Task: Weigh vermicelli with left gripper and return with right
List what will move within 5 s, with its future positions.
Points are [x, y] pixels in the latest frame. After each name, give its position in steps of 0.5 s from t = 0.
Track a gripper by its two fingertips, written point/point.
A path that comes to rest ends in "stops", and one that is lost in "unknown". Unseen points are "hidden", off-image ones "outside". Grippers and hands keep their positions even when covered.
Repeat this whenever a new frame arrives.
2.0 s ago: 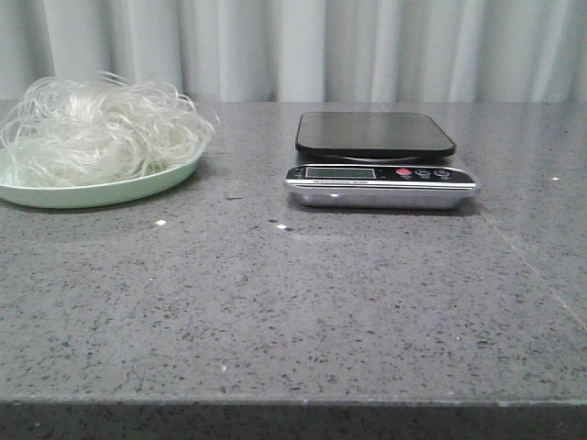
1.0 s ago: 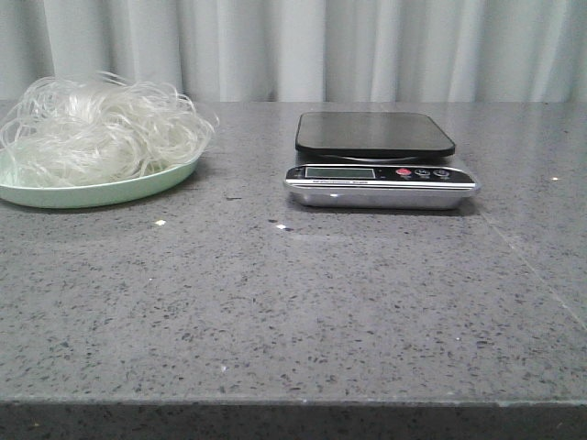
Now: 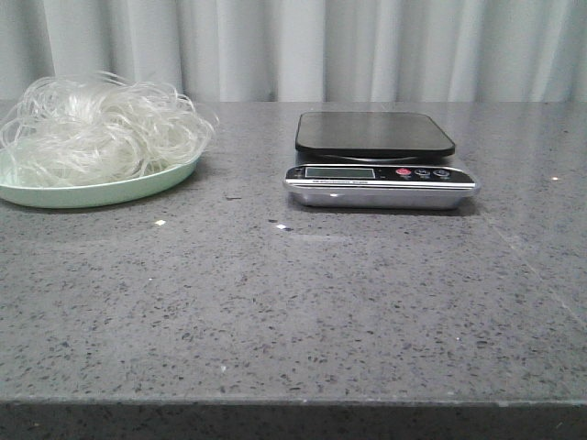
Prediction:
white vermicelli bundle: [105, 134] [105, 135] [105, 136] [105, 137] [106, 133] [104, 128] hidden [378, 54] [380, 75] [380, 89] [382, 90]
left gripper: outside outside outside [141, 130]/[37, 126] [124, 120]/[67, 118] [115, 112]/[75, 110] outside [382, 38]/[343, 38] [381, 59]/[343, 59] [381, 73]/[343, 73] outside

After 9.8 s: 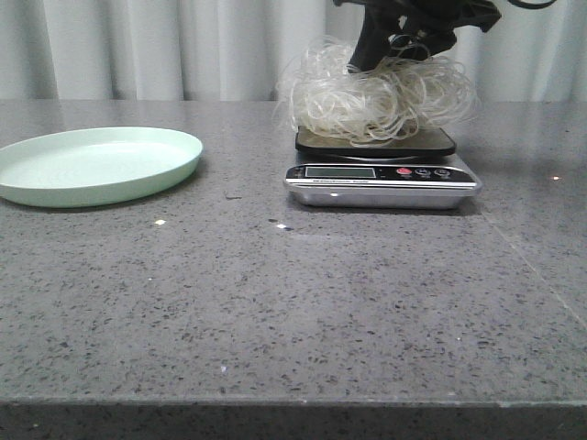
white vermicelli bundle: [374, 93] [362, 28] [201, 30] [99, 69] [94, 128] stops
right gripper: [355, 72]/[387, 71] outside outside outside [73, 91]/[115, 88] [64, 26]/[131, 39] outside outside outside outside outside

